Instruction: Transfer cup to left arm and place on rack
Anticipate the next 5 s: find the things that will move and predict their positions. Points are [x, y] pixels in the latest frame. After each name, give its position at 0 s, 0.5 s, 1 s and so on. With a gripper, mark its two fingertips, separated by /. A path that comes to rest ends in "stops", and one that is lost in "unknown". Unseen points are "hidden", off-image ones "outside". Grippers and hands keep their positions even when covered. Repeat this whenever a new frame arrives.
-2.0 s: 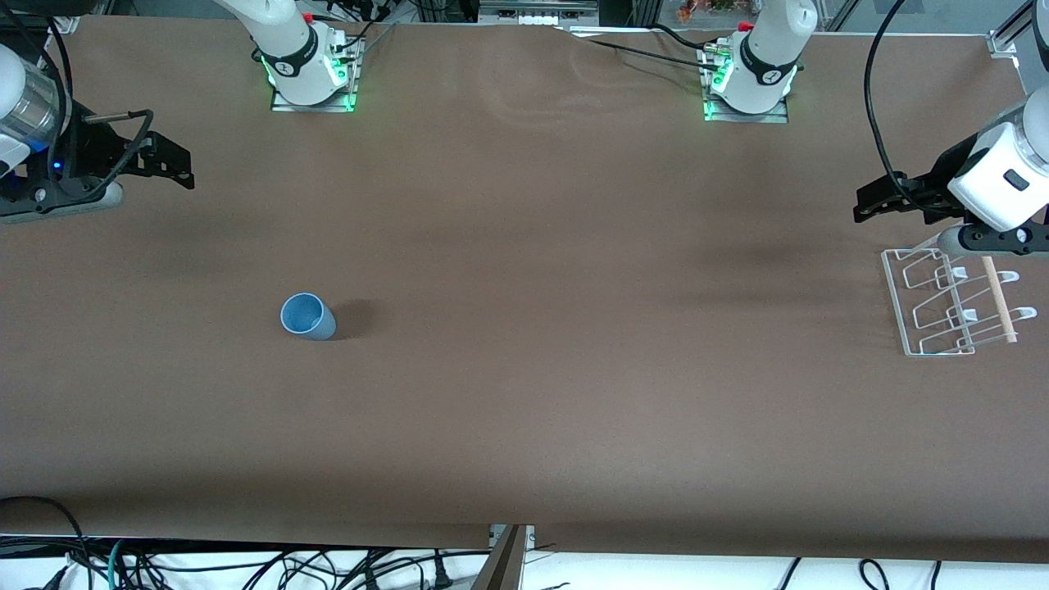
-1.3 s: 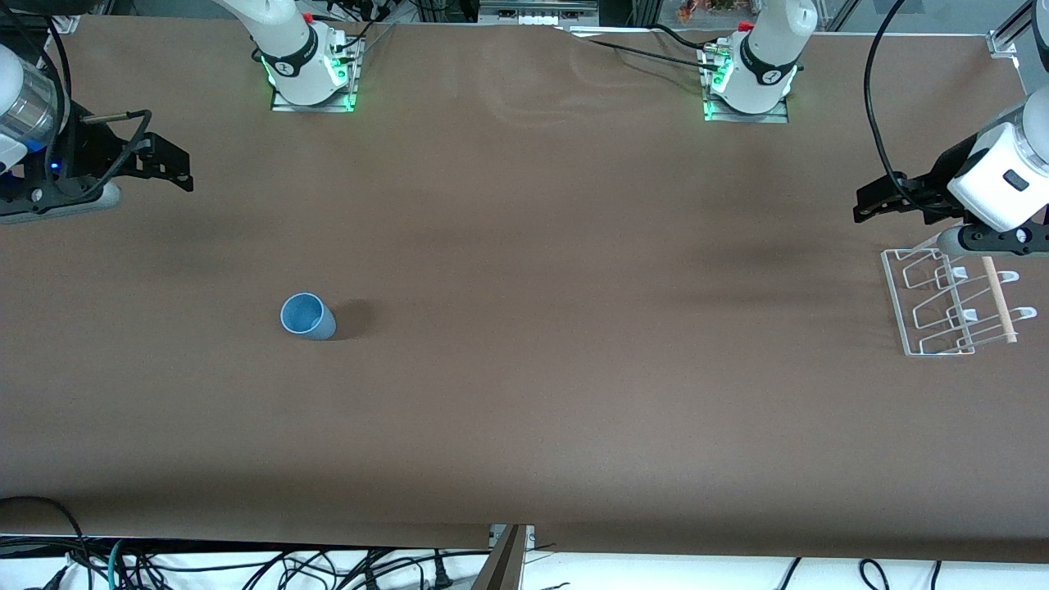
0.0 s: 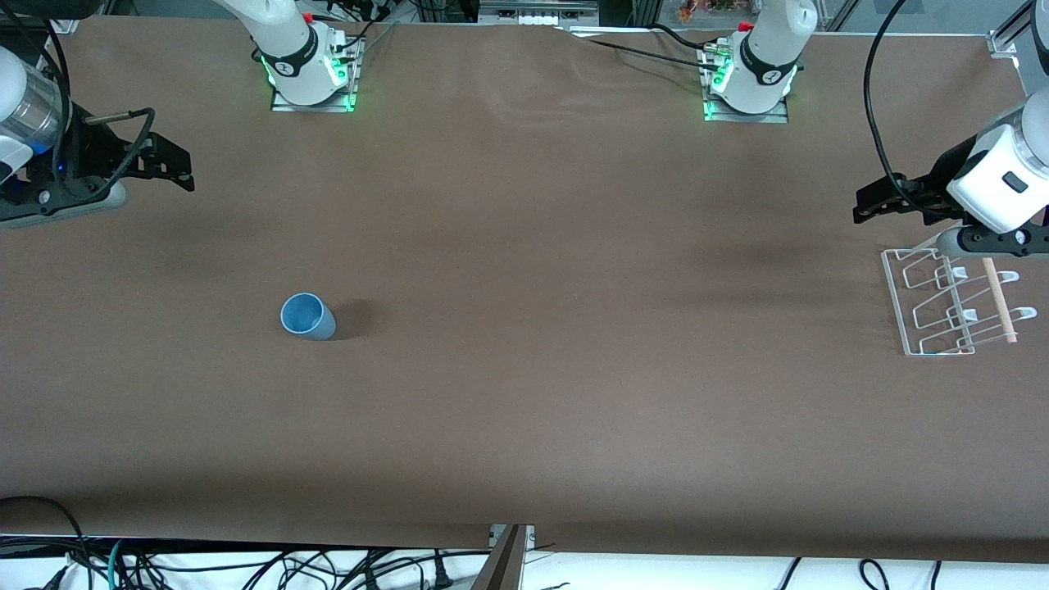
blue plastic cup: [308, 316] [308, 316] [308, 316] [308, 316] [309, 316] [311, 316] [340, 321] [427, 301] [535, 263] [590, 243] [636, 223]
robot's left gripper: [858, 216]/[921, 217] [857, 216]/[921, 217] [857, 215]/[920, 217] [854, 216]/[917, 218] [853, 219]/[916, 221] [849, 219]/[912, 222] [829, 220]/[890, 230] [787, 216]/[827, 258] [762, 233]/[776, 288] [714, 251]/[712, 304] [678, 229]/[667, 278]
robot's right gripper: [123, 199]/[189, 186] [127, 205]/[192, 193] [184, 264]/[240, 254] [241, 303]/[288, 295] [254, 322]/[299, 314] [288, 330]/[307, 326] [314, 329]/[317, 329] [407, 304]/[410, 304] [518, 257]/[520, 258] [570, 236]/[572, 237] [620, 209]/[621, 211]

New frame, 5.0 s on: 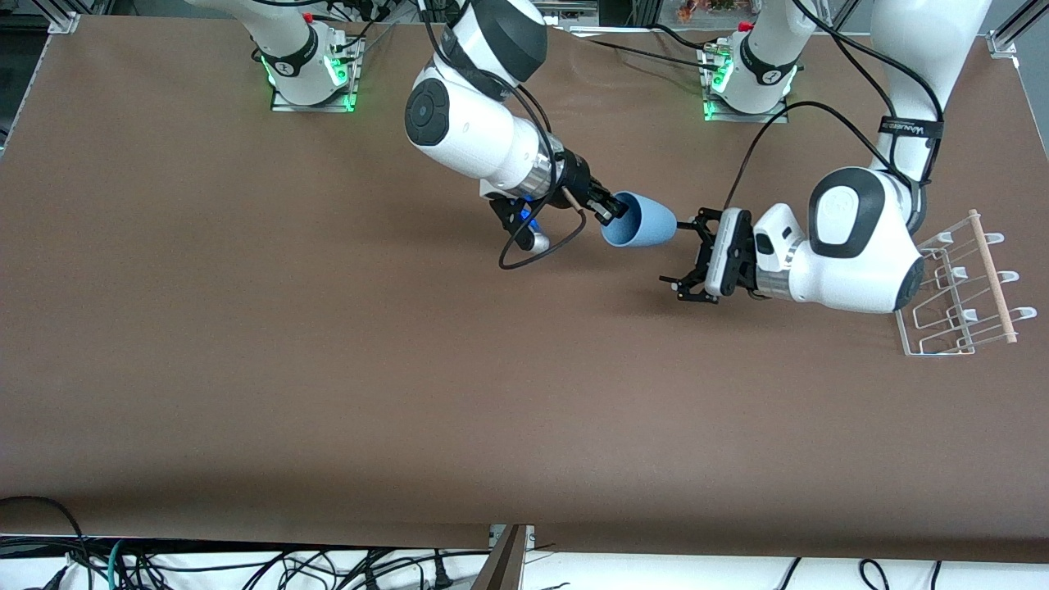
blue plastic cup: [639, 221] [644, 219] [649, 218] [658, 217] [683, 218] [707, 219] hidden hidden hidden [1023, 285] [1011, 263]
robot's left gripper: [676, 227]/[664, 277] [674, 207]/[663, 259] [664, 189]/[656, 243] [656, 199]/[651, 240] [657, 198]/[652, 240] [708, 199]/[705, 241] [796, 209]/[795, 252] [939, 224]/[950, 267] [1030, 261]/[1047, 305] outside [1032, 229]/[1045, 268]
robot's right gripper: [621, 209]/[623, 211] [631, 210]/[632, 212] [633, 207]/[635, 209] [635, 205]/[636, 207] [636, 204]/[637, 206] [630, 198]/[647, 218] [573, 221]/[604, 255] [465, 226]/[507, 255] [368, 221]/[417, 235] [192, 213]/[253, 209] [156, 199]/[222, 190]

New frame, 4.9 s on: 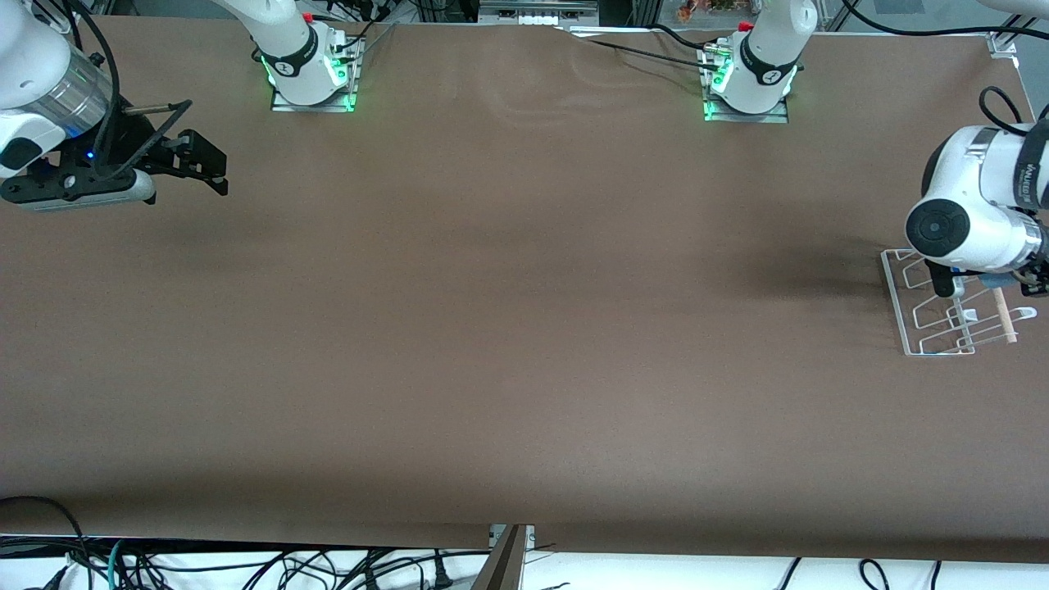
blue plastic cup: [1016, 267] [994, 249] [979, 243] [983, 240] [977, 239] [966, 238] [955, 238] [944, 240] [932, 243] [920, 246] [917, 247]
robot's left gripper: [1042, 234]/outside [1008, 222]/[1020, 259] [990, 220]/[1002, 255] [995, 218]/[1006, 253] [1010, 211]/[1021, 247] [993, 208]/[1001, 244] [968, 217]/[976, 250] [979, 218]/[994, 261] [984, 207]/[1023, 245] [984, 210]/outside [909, 199]/[977, 208]
robot's right gripper: [156, 198]/[222, 190] [153, 199]/[219, 191] [137, 203]/[203, 198] [129, 216]/[194, 212] [129, 219]/[194, 215] [126, 220]/[192, 213] [117, 220]/[183, 214] stops

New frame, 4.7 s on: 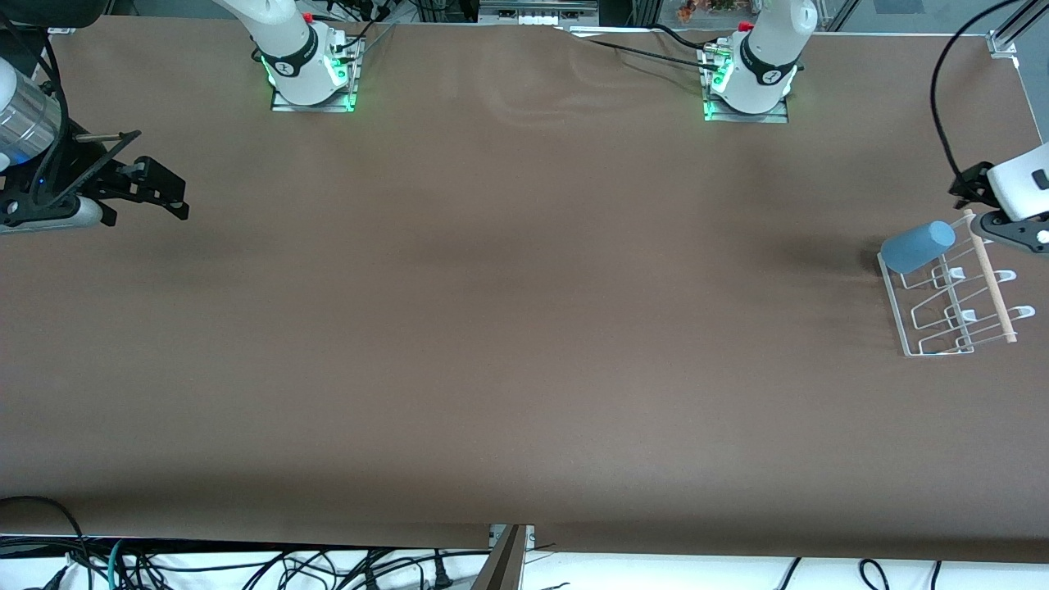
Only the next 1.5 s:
robot's left gripper: [962, 204]/[1031, 227] [892, 197]/[955, 202] [866, 194]/[928, 191] [868, 199]/[932, 195]

